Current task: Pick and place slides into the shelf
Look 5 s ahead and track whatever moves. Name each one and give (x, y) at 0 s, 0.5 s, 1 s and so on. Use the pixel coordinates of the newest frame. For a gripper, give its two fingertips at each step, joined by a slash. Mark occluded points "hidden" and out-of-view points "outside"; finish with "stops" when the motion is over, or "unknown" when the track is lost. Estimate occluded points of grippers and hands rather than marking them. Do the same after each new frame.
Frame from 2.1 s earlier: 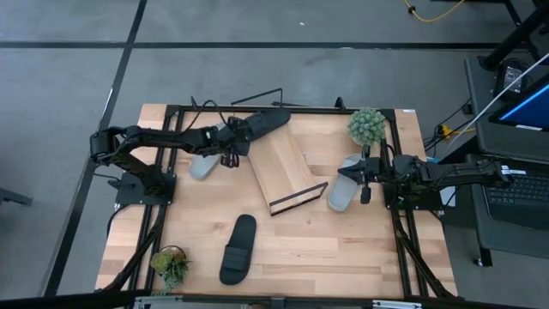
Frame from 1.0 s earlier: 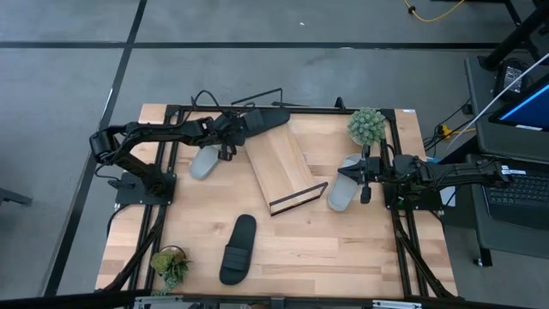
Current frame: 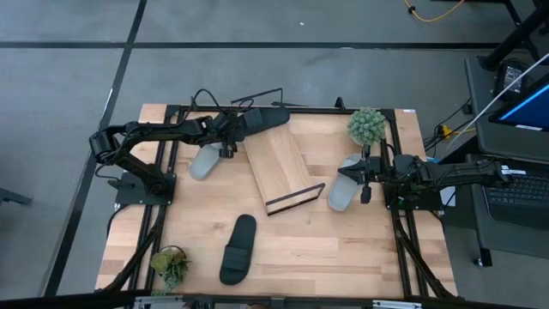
robot's left gripper: (237, 130)/(237, 134) (237, 129)/(237, 134) (238, 126)/(239, 132) (236, 148)/(238, 154) (240, 183)/(240, 189) (239, 209)/(239, 216) (233, 229)/(233, 236) (235, 262)/(235, 269) (234, 270)/(235, 277) (234, 273)/(235, 280) (234, 275)/(234, 282)

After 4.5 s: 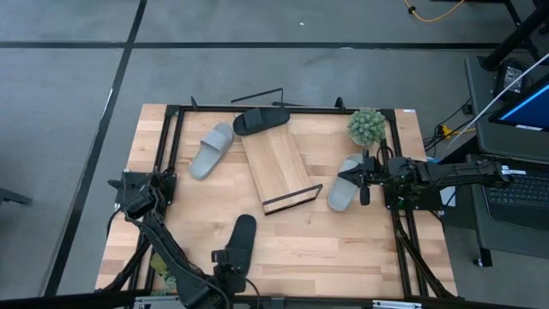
robot's left gripper: (234, 273)/(235, 280) (234, 275)/(234, 282) (228, 256)/(229, 262) (221, 259)/(221, 266) (224, 264)/(224, 271) (227, 268)/(227, 275) (225, 273)/(225, 280) (222, 270)/(221, 277) (219, 270)/(218, 276) (219, 264)/(219, 271) (220, 265)/(220, 270)

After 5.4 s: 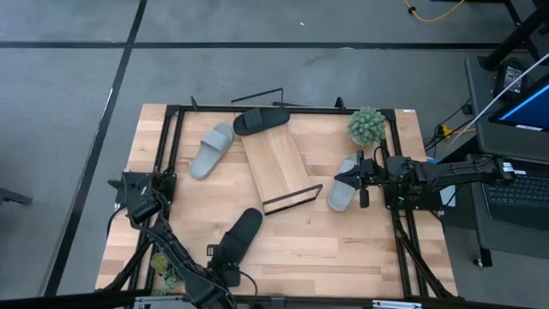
black slide sandal: (238, 239) (226, 230) (238, 222) (246, 212) (251, 203) (257, 176) (264, 147) (272, 146) (272, 143) (271, 140) (270, 138)
robot's left gripper: (222, 268)/(222, 268) (214, 261)/(214, 261) (226, 254)/(226, 254) (235, 243)/(235, 243) (236, 235)/(236, 235) (236, 202)/(236, 202) (236, 166)/(236, 166) (249, 161)/(249, 161) (250, 156)/(250, 156) (248, 152)/(248, 152) (247, 149)/(247, 149)

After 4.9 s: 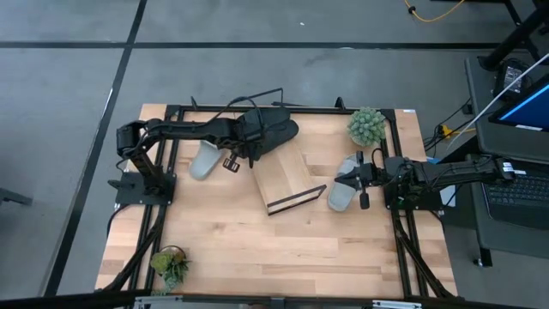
robot's left gripper: (247, 149)/(247, 149) (244, 149)/(244, 149) (243, 147)/(243, 147) (243, 144)/(242, 147) (242, 141)/(241, 146) (244, 139)/(242, 146) (239, 132)/(237, 141) (238, 125)/(237, 134) (250, 131)/(249, 141) (253, 151)/(254, 161) (250, 175)/(250, 186)

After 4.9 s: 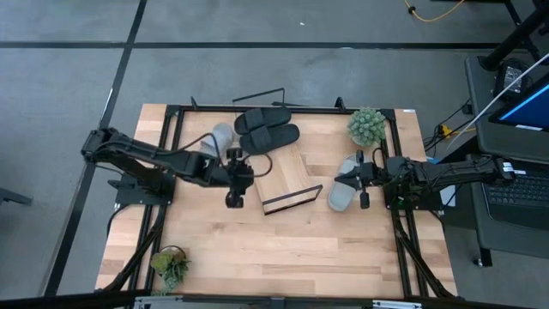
robot's left gripper: (252, 172)/(252, 183) (240, 181)/(241, 192) (238, 185)/(239, 196) stops
robot's right gripper: (335, 180)/(335, 180) (340, 170)/(340, 170) (349, 165)/(349, 165) (356, 169)/(356, 169) (355, 172)/(357, 169) (353, 180)/(357, 173) (351, 185)/(356, 174) (350, 179)/(356, 169) (351, 181)/(358, 171) (352, 178)/(356, 173) (355, 175)/(356, 175)

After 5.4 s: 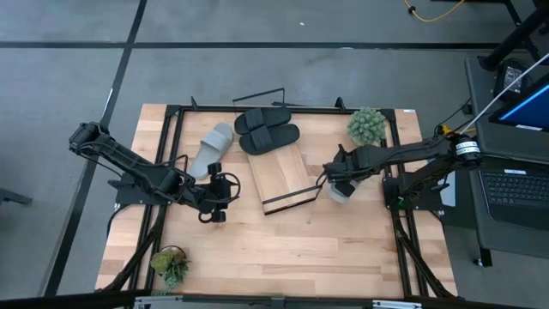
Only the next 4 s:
grey slide sandal: (347, 175) (343, 162) (334, 151) (320, 142) (305, 132) (298, 144) (293, 152) (290, 156) (288, 158)
robot's right gripper: (355, 170)/(356, 170) (357, 155)/(357, 155) (347, 139)/(347, 139) (333, 136)/(334, 136) (318, 124)/(319, 123) (307, 137)/(308, 137) (303, 146)/(303, 145) (298, 150)/(298, 149) (296, 151)/(296, 151)

